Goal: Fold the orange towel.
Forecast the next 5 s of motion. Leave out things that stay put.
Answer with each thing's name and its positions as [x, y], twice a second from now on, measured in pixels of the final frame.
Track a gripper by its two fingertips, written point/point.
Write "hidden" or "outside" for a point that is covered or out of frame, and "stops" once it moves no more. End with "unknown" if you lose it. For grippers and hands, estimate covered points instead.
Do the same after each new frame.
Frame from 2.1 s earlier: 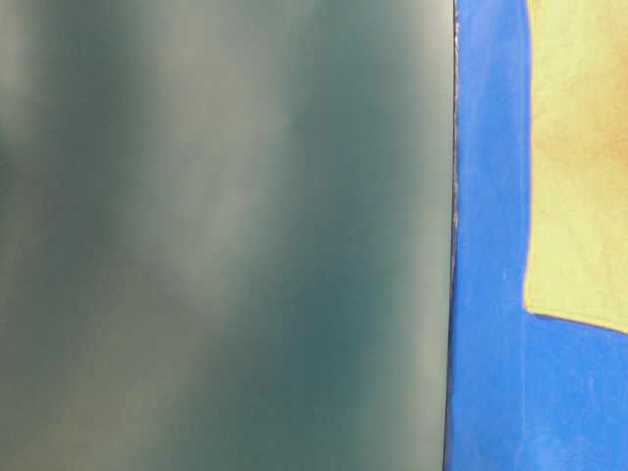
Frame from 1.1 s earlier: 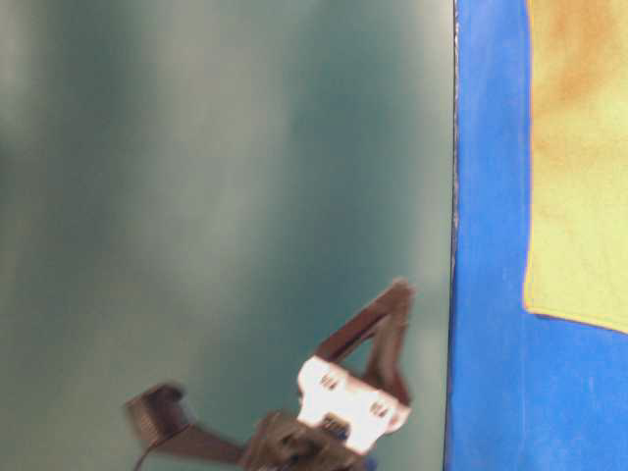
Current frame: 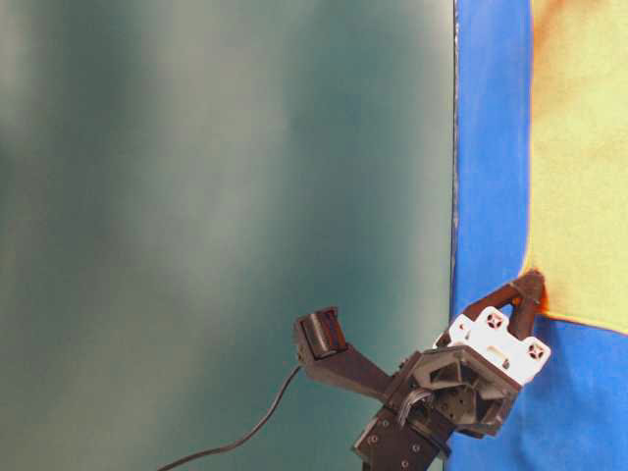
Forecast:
orange towel: [581, 157] [570, 155] [559, 157] [563, 162] hidden hidden hidden hidden hidden hidden [596, 158]
left gripper: [534, 272]/[540, 275] [513, 267]/[519, 271] [490, 267]/[498, 272] [539, 287]/[547, 293] [626, 316]/[626, 326] [626, 327]/[626, 353] [616, 291]/[626, 348] [596, 288]/[626, 319] [603, 289]/[626, 301] [626, 294]/[626, 304] [570, 302]/[573, 307]

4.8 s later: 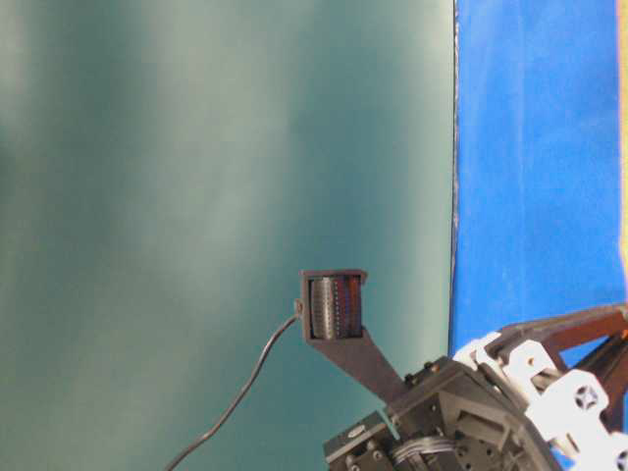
orange towel: [624, 142] [555, 181] [496, 175] [498, 129] [500, 82] [505, 59] [516, 23] [540, 46] [574, 110] [571, 113] [577, 149]
left gripper: [626, 306]/[626, 311] [485, 296]/[494, 301] [384, 287]/[394, 294] [401, 168]/[413, 172] [420, 48]/[433, 49] [430, 0]/[444, 0] outside outside [626, 160]/[626, 172] [626, 162]/[626, 201] [474, 204]/[513, 230]
right gripper: outside outside outside outside [341, 137]/[346, 132] [341, 135]/[346, 130] outside outside [444, 189]/[450, 183] [439, 184]/[445, 178] [393, 193]/[399, 186]

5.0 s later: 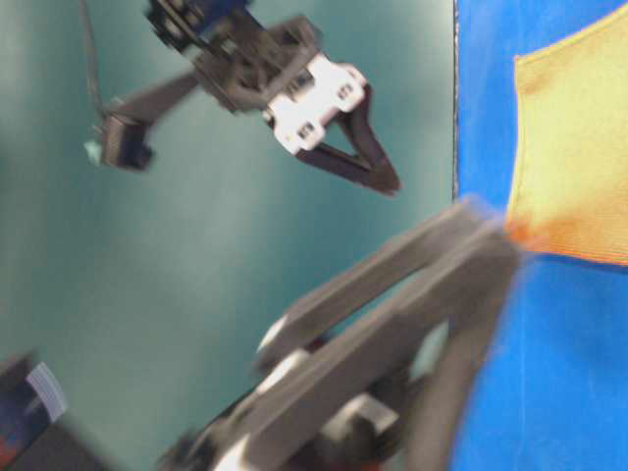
orange towel: [577, 149] [577, 149] [577, 149] [577, 149] [577, 149] [577, 149] [577, 149] [567, 150] [557, 147] [538, 142] [552, 131]
left gripper: [473, 204]/[512, 231] [340, 377]/[355, 413] [344, 443]/[357, 452] [336, 364]/[347, 371] [460, 225]/[470, 230] [537, 211]/[546, 216] [528, 222]/[535, 227] [501, 232]/[508, 236] [486, 233]/[493, 236] [442, 227]/[449, 231] [492, 228]/[503, 232]
right gripper: [392, 193]/[398, 186] [366, 54]/[376, 45] outside [383, 5]/[391, 1] [477, 65]/[484, 58] [545, 85]/[551, 78] [541, 85]/[547, 78] [521, 91]/[527, 85] [492, 103]/[497, 97] [458, 84]/[464, 79] [491, 33]/[499, 29]

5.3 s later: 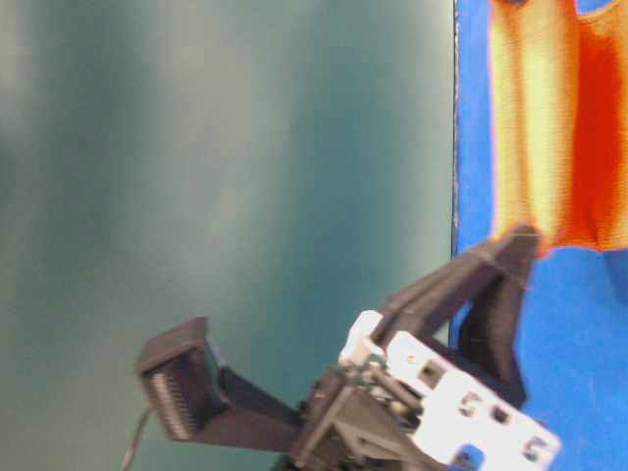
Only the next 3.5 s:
orange towel: [561, 125] [597, 122] stops
left gripper: [522, 229]/[535, 234] [614, 242]/[619, 248] [621, 251]/[626, 273] outside outside outside outside outside

